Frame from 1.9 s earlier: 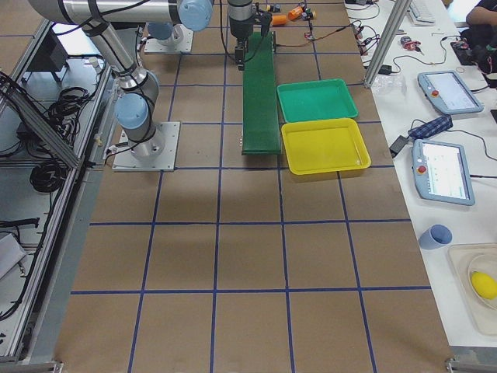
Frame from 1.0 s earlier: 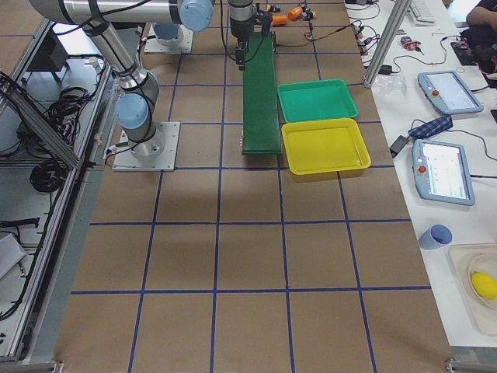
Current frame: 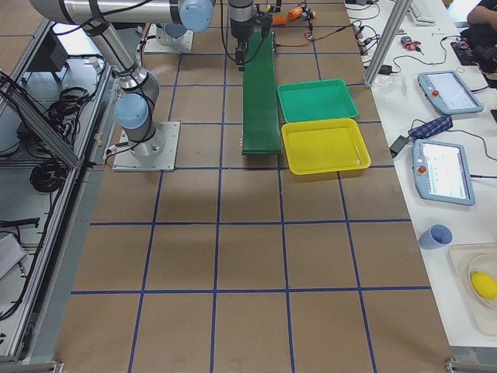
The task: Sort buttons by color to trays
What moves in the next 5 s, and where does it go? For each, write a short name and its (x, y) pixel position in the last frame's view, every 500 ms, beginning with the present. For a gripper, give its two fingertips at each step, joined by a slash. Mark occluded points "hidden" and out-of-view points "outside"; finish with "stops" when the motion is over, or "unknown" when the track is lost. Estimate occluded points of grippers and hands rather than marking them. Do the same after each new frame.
plain orange cylinder: (278, 20) (279, 19) (279, 17) hidden hidden hidden hidden (256, 40) (257, 42) (257, 45) (257, 47)
robot's left gripper: (281, 5)/(279, 13) (280, 15)/(280, 22) (279, 20)/(280, 25) (279, 18)/(277, 22) (267, 23)/(260, 25) (264, 32)/(255, 32) (261, 36)/(252, 37) (265, 33)/(249, 35) (280, 12)/(265, 17) outside/(280, 3) (292, 0)/(289, 8)

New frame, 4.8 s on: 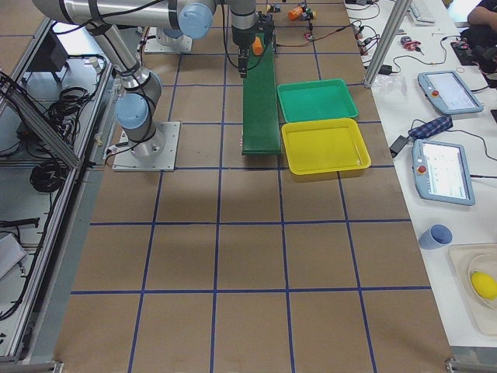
plain orange cylinder: (257, 46) (257, 49) (257, 52) (257, 54) (257, 57) (257, 60) (258, 63) (258, 66) (258, 69) (258, 71) (258, 74)
orange cylinder with white print: (295, 13) (295, 13) (295, 13) (294, 13) (294, 12) hidden hidden hidden hidden hidden (259, 42)
robot's left gripper: outside/(285, 4) (293, 0)/(294, 8) (292, 5)/(301, 12) (291, 14)/(301, 19) (294, 16)/(300, 19) (283, 12)/(286, 15) (275, 14)/(273, 17) (271, 23)/(264, 25) (263, 36)/(254, 36) (263, 40)/(254, 41) (276, 25)/(259, 28)

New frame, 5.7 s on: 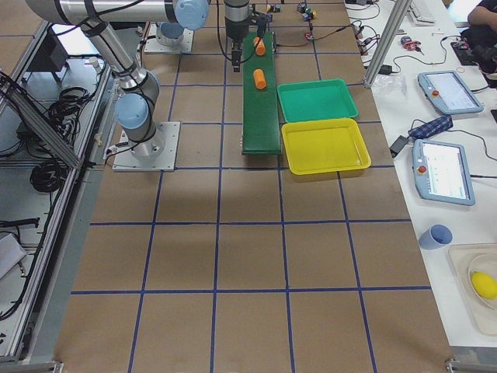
plain orange cylinder: (259, 79) (259, 82) (259, 85) (259, 89) (259, 92) (260, 95) (260, 98) (260, 102) (260, 105) (261, 109) (261, 113)
orange cylinder with white print: (259, 47) (259, 49) (259, 52) (259, 54) (259, 57) (259, 60) (259, 63) (259, 66) (259, 69) (260, 72) (260, 75)
robot's left gripper: outside/(284, 6) (288, 5)/(280, 11) (276, 14)/(274, 21) (267, 18)/(266, 26) (266, 19)/(266, 23) (269, 12)/(269, 15) (266, 21)/(266, 24) (258, 37)/(259, 40) (254, 43)/(255, 47) (260, 27)/(263, 35) (272, 4)/(276, 11)

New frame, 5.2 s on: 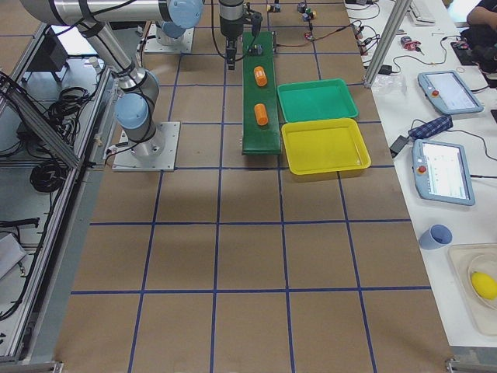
plain orange cylinder: (261, 114) (261, 118) (262, 122) (262, 126) (262, 130) (262, 134) (262, 137) (264, 141) (267, 154) (273, 172) (274, 185)
orange cylinder with white print: (260, 76) (260, 79) (260, 83) (261, 86) (261, 89) (261, 93) (261, 96) (261, 99) (261, 102) (262, 105) (262, 109)
green push button: (256, 51) (256, 53) (256, 56) (256, 59) (256, 62) (256, 65) (256, 68) (256, 71) (256, 73) (256, 77) (256, 80)
robot's left gripper: outside/(277, 5) outside/(275, 2) (275, 0)/(277, 8) (275, 7)/(276, 13) (273, 9)/(274, 12) (265, 14)/(266, 18) (258, 31)/(260, 35) (255, 40)/(257, 44) (265, 25)/(269, 33) outside/(291, 7) (302, 2)/(308, 9)
robot's right gripper: (233, 53)/(231, 69) (233, 54)/(231, 70) (233, 53)/(231, 69) (233, 53)/(231, 69) (234, 56)/(233, 72) (237, 61)/(235, 77) (244, 62)/(242, 78) (250, 62)/(248, 78) (252, 65)/(250, 79) stops

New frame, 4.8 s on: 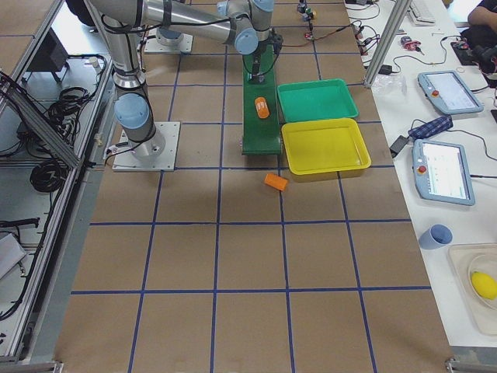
plain orange cylinder: (276, 182) (271, 189) (268, 196) (265, 201) stops
orange cylinder with white print: (262, 107) (262, 111) (262, 115) (262, 118) (262, 121) (262, 125) (262, 128) (263, 132) (263, 136) (265, 146) (267, 161)
green push button: (256, 78) (256, 81) (256, 84) (256, 87) (270, 88) (284, 89) (298, 90) (301, 99) (303, 108) (304, 112) (304, 112)
yellow push button: (309, 15) (309, 15) (309, 15) (309, 15) (300, 13) (291, 12) (282, 10) (273, 22) (264, 34) hidden hidden
robot's left gripper: outside/(302, 4) (307, 8)/(314, 15) (306, 12)/(314, 18) (303, 15)/(312, 20) (304, 18)/(309, 22) (299, 14)/(302, 17) (278, 13)/(281, 17) (266, 25)/(267, 29) (260, 37)/(260, 41) (255, 37)/(256, 44) (267, 14)/(270, 22)
robot's right gripper: (255, 66)/(254, 80) (255, 70)/(253, 84) (254, 75)/(253, 88) (254, 82)/(253, 91) (264, 81)/(263, 85) (284, 78)/(284, 83) (299, 91)/(299, 96) (302, 100)/(303, 105) (303, 105)/(304, 110) (301, 99)/(304, 111) (287, 85)/(289, 99)

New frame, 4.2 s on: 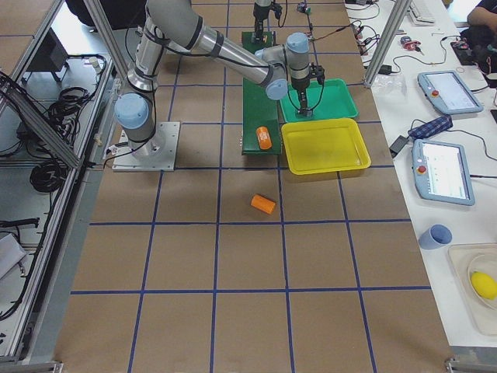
orange cylinder with white print: (263, 138) (266, 153) (268, 169) (271, 181) stops
yellow push button: hidden hidden hidden (255, 79) (255, 82) (255, 85) (258, 90) (271, 100) (284, 109) (294, 123) (300, 140)
green push button: (302, 8) (302, 8) (302, 8) (302, 8) (302, 8) (302, 8) (298, 10) (284, 16) (270, 23) (262, 30) (259, 37)
robot's left gripper: (256, 39)/(257, 44) (258, 30)/(260, 39) outside/(281, 8) outside/(295, 2) outside/(299, 6) (306, 6)/(301, 12) (300, 12)/(299, 14) (286, 14)/(286, 17) (269, 24)/(270, 27) (256, 32)/(257, 35) (257, 38)/(258, 42)
robot's right gripper: (302, 103)/(304, 111) (298, 94)/(300, 108) (275, 78)/(275, 92) (262, 72)/(262, 86) (261, 73)/(261, 87) (259, 76)/(259, 90) (259, 83)/(259, 93) (267, 85)/(267, 91) (288, 98)/(289, 105) (301, 127)/(303, 134) (306, 145)/(309, 152)

